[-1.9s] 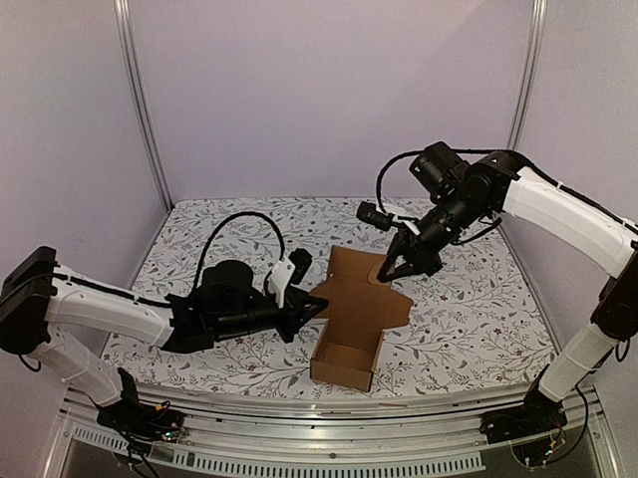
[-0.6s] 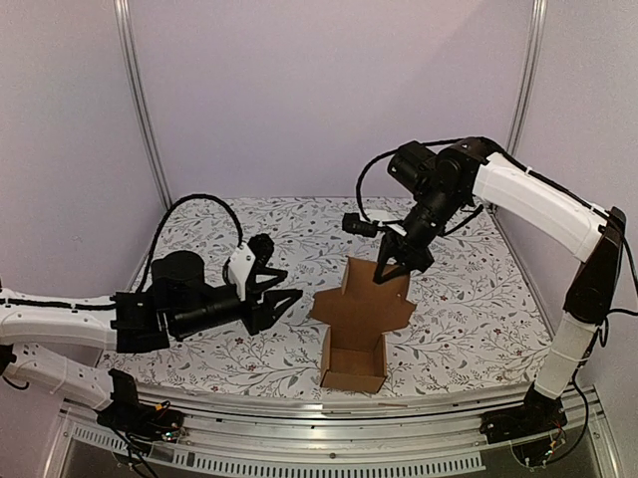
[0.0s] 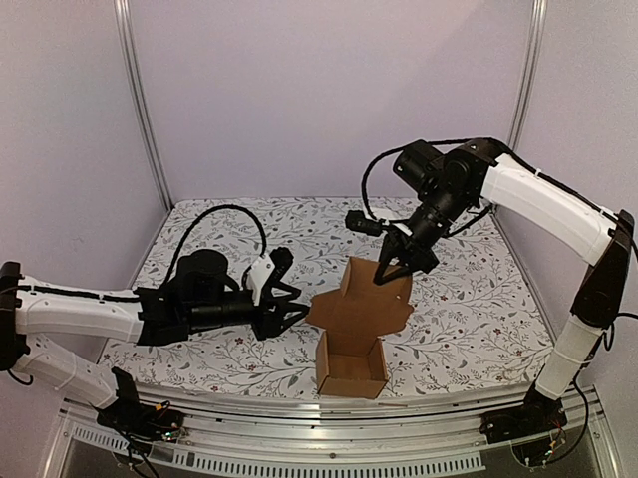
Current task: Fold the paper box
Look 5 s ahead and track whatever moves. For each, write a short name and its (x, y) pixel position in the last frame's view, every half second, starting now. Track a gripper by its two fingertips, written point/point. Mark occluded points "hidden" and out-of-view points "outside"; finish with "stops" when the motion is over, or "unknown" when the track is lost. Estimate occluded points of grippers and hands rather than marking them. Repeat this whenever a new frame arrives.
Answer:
brown cardboard box: (359, 327) (363, 331) (366, 335) (366, 329) (359, 300) (356, 284) (354, 275) (350, 277) (352, 287) stops
robot's left gripper: (300, 294)/(311, 311) (323, 300)/(330, 318) (346, 313)/(347, 321) (347, 318)/(347, 319) (330, 290)/(330, 291) (331, 276)/(331, 276) (333, 271)/(333, 271) (319, 268)/(320, 269) (324, 280)/(324, 280) (322, 274)/(323, 275) (331, 278)/(331, 278)
robot's right gripper: (376, 281)/(376, 281) (374, 281)/(374, 281) (381, 289)/(381, 289) (381, 283)/(377, 276) (404, 255)/(403, 246) (380, 256)/(380, 254) (369, 261)/(374, 257) (412, 228)/(416, 223) (386, 250)/(385, 245) (383, 265)/(377, 258) (372, 276)/(367, 273)

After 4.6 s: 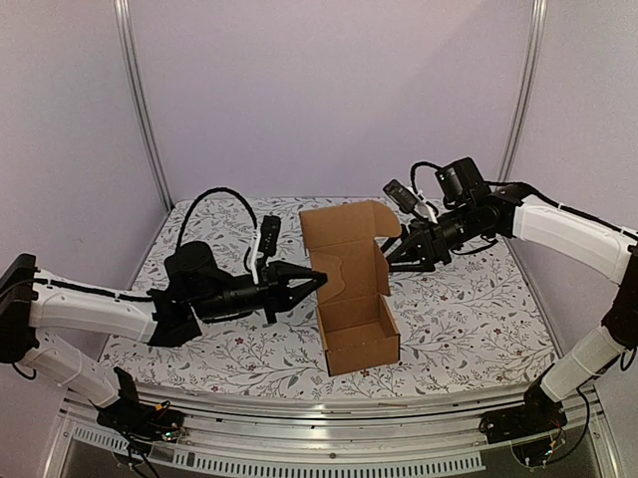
brown cardboard box: (351, 287) (352, 286) (354, 286) (353, 287) (351, 289) (353, 293) (356, 304) (353, 337) (355, 341) (351, 339) (341, 348)
robot's left gripper: (325, 275)/(325, 276) (331, 278)/(331, 279) (328, 274)/(328, 275) (328, 275)/(328, 275) (326, 275)/(327, 278) (332, 277)/(333, 278) (332, 290)/(333, 291) (335, 322)/(335, 323) (339, 326)/(339, 328) (320, 319)/(326, 337) (283, 316)/(292, 334)
robot's right gripper: (383, 269)/(375, 262) (367, 274)/(366, 273) (362, 269)/(362, 269) (362, 270)/(361, 270) (360, 273)/(360, 273) (362, 276)/(362, 276) (390, 279)/(388, 269) (393, 284)/(388, 262) (374, 298)/(371, 281) (362, 296)/(362, 296) (354, 310)/(354, 309)

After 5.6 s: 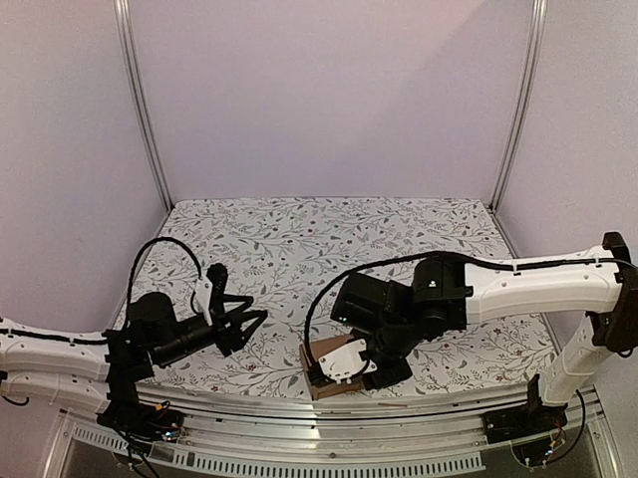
brown cardboard box: (334, 365) (336, 374) (340, 366) (345, 358) (349, 351) (349, 347) (347, 344) (347, 343) (346, 348) (344, 340) (343, 333)
robot's left gripper: (254, 301)/(267, 315) (299, 330)/(314, 344) (313, 344)/(330, 361) (322, 327)/(337, 346) (330, 318)/(342, 338) (330, 311)/(343, 330) (284, 283)/(308, 292) (232, 300)/(254, 302) (220, 302)/(242, 304) (220, 305)/(243, 307) (270, 317)/(296, 316)
robot's right gripper: (363, 387)/(354, 366) (365, 405)/(354, 378) (371, 403)/(358, 359) (385, 323)/(392, 293) (368, 331)/(377, 319) (367, 338)/(377, 326) (369, 322)/(381, 305) (336, 336)/(339, 318) (339, 349)/(340, 332) (337, 339)/(338, 321) (339, 321)/(343, 303)

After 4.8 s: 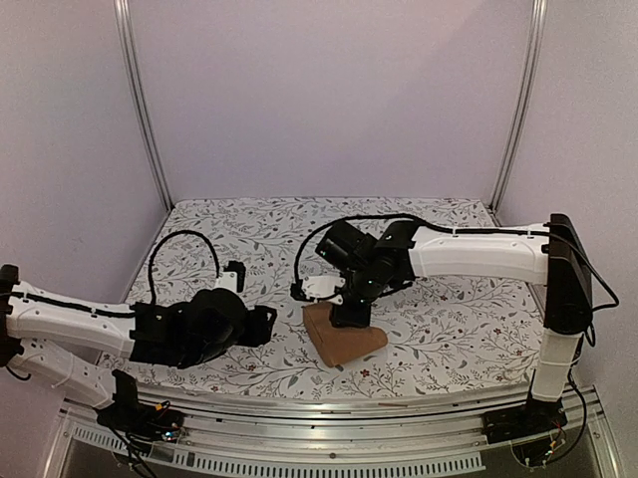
brown cardboard box: (342, 334) (346, 331) (346, 331) (345, 331) (345, 331) (344, 332) (345, 335) (358, 352) (361, 356) (353, 350) (354, 313)
robot's left gripper: (248, 312)/(275, 313) (297, 319)/(322, 314) (305, 330)/(324, 326) (312, 327)/(331, 327) (291, 282)/(317, 284) (247, 315)/(267, 316) (249, 318)/(267, 318) (259, 332)/(277, 338) (279, 340)/(297, 351) (293, 355)/(311, 370) (289, 350)/(308, 367)
robot's right gripper: (336, 325)/(338, 308) (359, 302)/(369, 287) (357, 315)/(367, 302) (357, 321)/(366, 311) (362, 311)/(373, 299) (341, 284)/(345, 267) (342, 315)/(343, 306) (359, 328)/(362, 316) (354, 323)/(355, 311) (353, 320)/(354, 318) (366, 316)/(368, 314)

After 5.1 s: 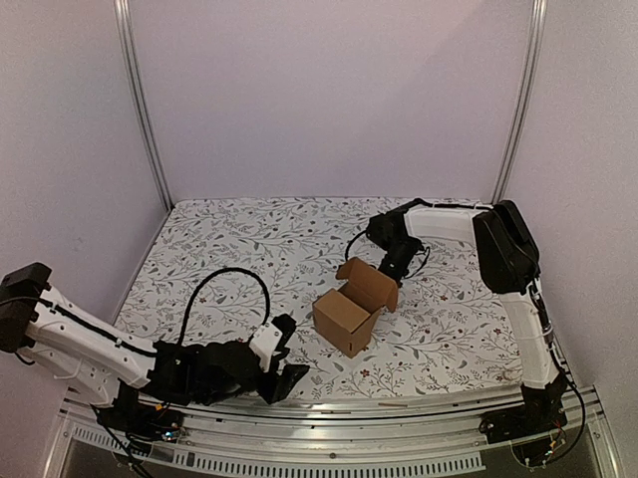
brown cardboard box: (354, 308) (353, 311) (354, 314) (394, 304) (438, 293) (462, 290) (426, 290) (385, 291) (389, 284) (397, 292) (402, 302)
robot's left gripper: (290, 352)/(308, 369) (290, 334)/(314, 349) (309, 306)/(333, 320) (346, 292)/(368, 307) (399, 285)/(420, 299) (415, 278)/(435, 290) (404, 289)/(423, 301) (344, 293)/(366, 307) (331, 282)/(355, 297) (391, 254)/(413, 268) (409, 268)/(428, 280)
robot's right gripper: (366, 316)/(367, 315) (370, 314)/(374, 312) (366, 315)/(370, 311) (398, 322)/(403, 319) (450, 305)/(459, 302) (484, 303)/(494, 299) (451, 312)/(460, 310) (387, 312)/(395, 310) (391, 306)/(401, 303) (462, 286)/(474, 283) (479, 273)/(491, 270)

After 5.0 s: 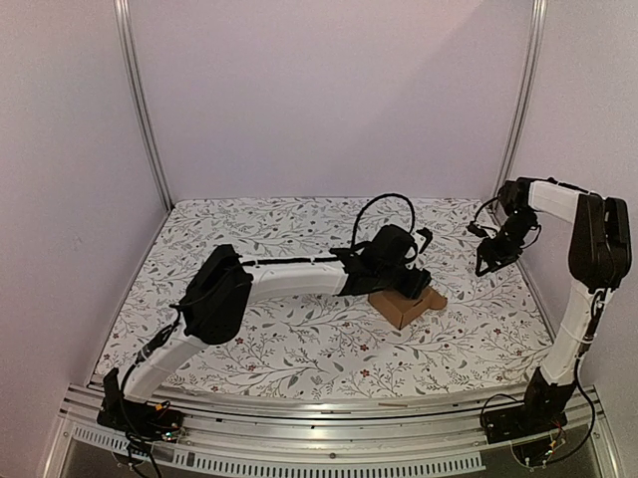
brown cardboard box: (403, 302) (395, 303) (381, 311) (310, 368) (304, 370) (303, 368) (318, 358) (326, 354) (328, 354) (340, 357) (357, 361)
robot's left gripper: (409, 268)/(428, 280) (359, 232)/(384, 246) (281, 322)/(304, 338) (243, 333)/(269, 342) (243, 361)/(264, 371) (232, 350)/(254, 359) (291, 279)/(314, 290) (259, 318)/(282, 327) (259, 372)/(279, 380) (283, 348)/(303, 356) (315, 294)/(333, 301)
robot's right gripper: (479, 273)/(491, 270) (449, 252)/(455, 247) (422, 310)/(424, 301) (346, 348)/(342, 330) (370, 321)/(369, 301) (381, 300)/(387, 275) (403, 266)/(419, 242) (368, 298)/(372, 279) (336, 326)/(338, 310) (359, 335)/(362, 326) (388, 348)/(395, 333)

